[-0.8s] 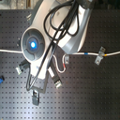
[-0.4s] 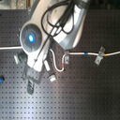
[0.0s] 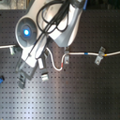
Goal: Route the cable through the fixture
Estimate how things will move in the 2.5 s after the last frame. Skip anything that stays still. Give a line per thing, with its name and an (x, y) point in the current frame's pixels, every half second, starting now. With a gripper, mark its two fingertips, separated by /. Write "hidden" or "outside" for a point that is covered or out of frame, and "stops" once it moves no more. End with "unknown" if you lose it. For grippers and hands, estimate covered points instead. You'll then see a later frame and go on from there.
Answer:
white cable with coloured tape marks: (62, 58) (62, 58) (61, 58) (59, 59) stops
robot's right gripper: (43, 46)/(44, 45) (43, 46)/(43, 45) (39, 43)/(39, 43) (33, 42)/(34, 42) (33, 44)/(34, 43) (33, 40)/(34, 40)

